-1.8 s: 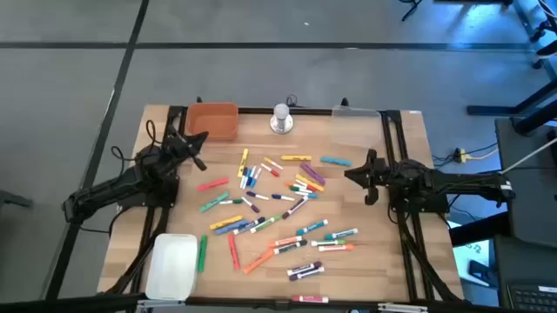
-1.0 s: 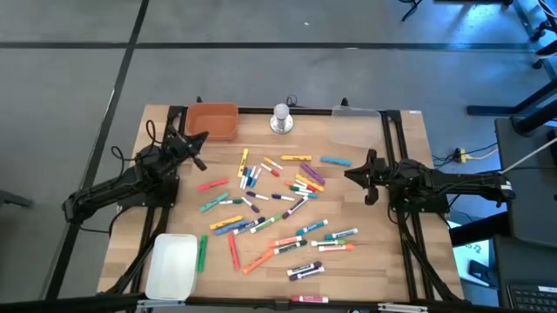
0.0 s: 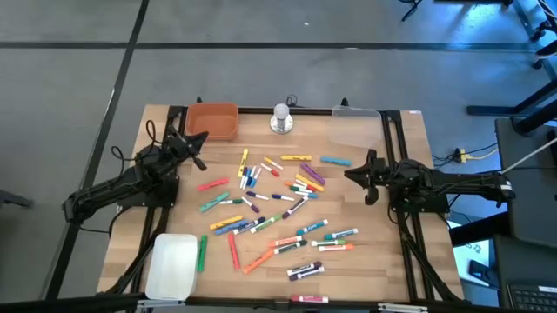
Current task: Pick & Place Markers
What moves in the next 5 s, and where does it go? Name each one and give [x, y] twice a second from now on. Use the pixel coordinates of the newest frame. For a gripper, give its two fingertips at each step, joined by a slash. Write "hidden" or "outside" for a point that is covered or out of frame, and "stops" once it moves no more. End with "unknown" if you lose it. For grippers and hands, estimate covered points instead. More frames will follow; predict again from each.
robot's left gripper: [208, 133]/[208, 133] [208, 133]/[208, 133] [208, 133]/[208, 133] [207, 132]/[208, 132] [210, 134]/[210, 135] [221, 155]/[221, 156] [222, 157]/[222, 157] [219, 146]/[219, 146] [209, 130]/[210, 131] stops
robot's right gripper: [344, 176]/[344, 174] [344, 176]/[344, 174] [344, 171]/[344, 169] [344, 170]/[344, 169] [338, 176]/[338, 175] [345, 152]/[345, 151] [333, 149]/[336, 143] [319, 171]/[320, 161] [325, 163]/[327, 154] [328, 165]/[330, 158] [323, 163]/[323, 160]

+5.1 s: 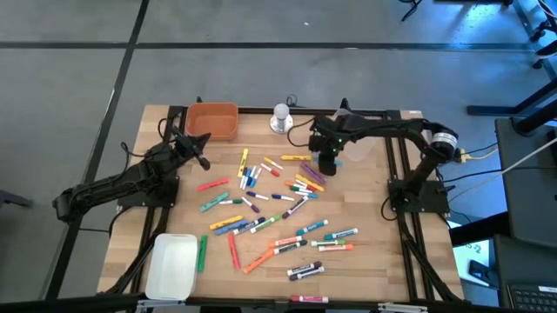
light blue marker: [326, 160] [339, 137] [352, 134] [361, 125] hidden hidden hidden [363, 123] stops
robot's left gripper: [211, 135]/[211, 135] [211, 136]/[211, 136] [209, 134]/[210, 134] [207, 129]/[207, 129] [216, 140]/[216, 140] [216, 140]/[218, 142] [211, 134]/[215, 137] [200, 128]/[205, 130] [192, 128]/[197, 131] [194, 130]/[199, 133] [201, 132]/[205, 135]
robot's right gripper: [319, 162]/[319, 160] [332, 135]/[333, 132] [352, 132]/[357, 126] [368, 118]/[376, 112] [322, 120]/[326, 115] [296, 159]/[297, 154] [295, 159]/[295, 153] [305, 158]/[305, 155] [316, 124]/[317, 121] [362, 127]/[365, 124] [342, 128]/[350, 121]

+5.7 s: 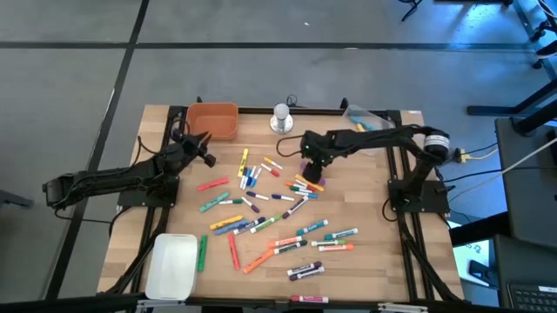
purple marker: [312, 173] [332, 158] [351, 143] [365, 132] [359, 143] stops
yellow marker: [310, 183] [310, 183] [310, 183] [310, 183] [310, 183] [310, 183] [312, 181] [316, 176] [332, 159] [360, 134] [360, 136]
robot's left gripper: [209, 133]/[212, 135] [210, 133]/[213, 135] [215, 136]/[217, 138] [219, 140]/[221, 143] [221, 142]/[223, 144] [220, 139]/[222, 142] [221, 140]/[223, 143] [221, 140]/[223, 142] [218, 137]/[220, 140] [215, 135]/[218, 137] [219, 140]/[221, 143]
robot's right gripper: [310, 169]/[314, 161] [317, 172]/[318, 169] [339, 140]/[341, 137] [357, 130]/[363, 125] [312, 131]/[323, 123] [291, 172]/[295, 160] [306, 180]/[309, 171] [313, 174]/[314, 170] [324, 160]/[325, 157] [355, 122]/[357, 120] [349, 132]/[359, 122]

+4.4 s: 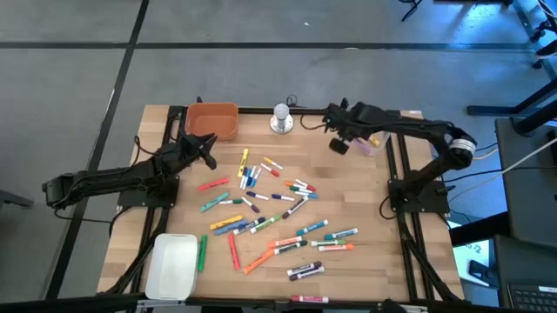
red marker: [213, 183] [213, 183] [213, 183] [213, 183] [215, 180] [216, 177] [231, 147] [247, 143] [255, 147] hidden hidden
robot's left gripper: [215, 135]/[217, 137] [219, 140]/[221, 142] [224, 144]/[228, 148] [224, 169]/[228, 174] [217, 180]/[220, 185] [221, 170]/[223, 173] [236, 139]/[238, 142] [250, 137]/[253, 140] [259, 140]/[261, 142] [262, 149]/[264, 153] [260, 147]/[263, 154]
robot's right gripper: [348, 129]/[350, 126] [357, 130]/[365, 122] [293, 141]/[299, 128] [293, 144]/[299, 131] [292, 148]/[298, 135] [285, 146]/[291, 134] [255, 162]/[257, 152] [250, 159]/[251, 149] [250, 155]/[252, 147] [255, 159]/[256, 157] [313, 141]/[314, 139]

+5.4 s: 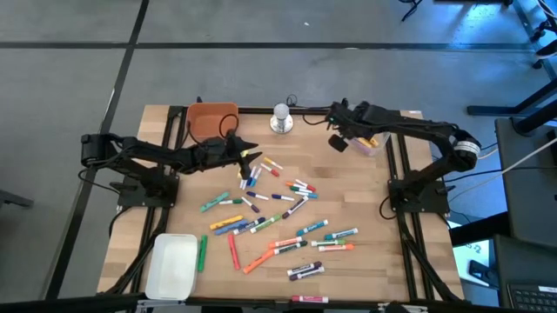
teal marker: [214, 202] [214, 202] [214, 202] [214, 202] [214, 198] [218, 190] [240, 180] [254, 182] [261, 190] [267, 191] [284, 187]
robot's left gripper: [259, 147]/[262, 154] [256, 149]/[259, 156] [231, 176]/[233, 183] [217, 194]/[220, 201] [218, 189]/[220, 192] [223, 180]/[225, 181] [249, 171]/[251, 173] [263, 176]/[265, 179] [268, 184]/[270, 187] [269, 182]/[271, 186] [269, 187]/[272, 194]
robot's right gripper: [349, 127]/[351, 124] [363, 127]/[370, 121] [336, 131]/[344, 122] [310, 141]/[316, 131] [306, 148]/[313, 138] [306, 156]/[311, 144] [294, 176]/[300, 164] [267, 201]/[268, 186] [259, 195]/[262, 178] [263, 194]/[263, 190] [279, 186]/[280, 183]

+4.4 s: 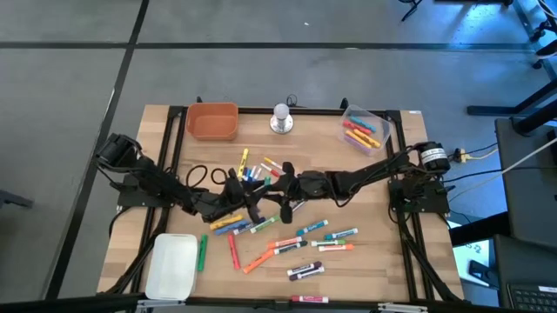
teal marker: [264, 191] [279, 190] [305, 174] hidden hidden hidden [362, 132] stops
robot's left gripper: [268, 182]/[270, 185] [269, 186]/[272, 192] [267, 187]/[270, 194] [263, 186]/[267, 192] [260, 191]/[263, 197] [259, 190]/[262, 196] [260, 186]/[264, 192] [254, 178]/[259, 183] [253, 187]/[253, 188] [251, 196]/[251, 196] [250, 202]/[250, 202]
robot's right gripper: [261, 194]/[262, 189] [272, 190]/[273, 186] [304, 172]/[306, 169] [352, 146]/[355, 143] [368, 134]/[371, 131] [371, 137]/[377, 133] [357, 137]/[363, 133] [316, 147]/[320, 141] [293, 155]/[295, 149] [282, 163]/[282, 161] [275, 156]/[275, 155]

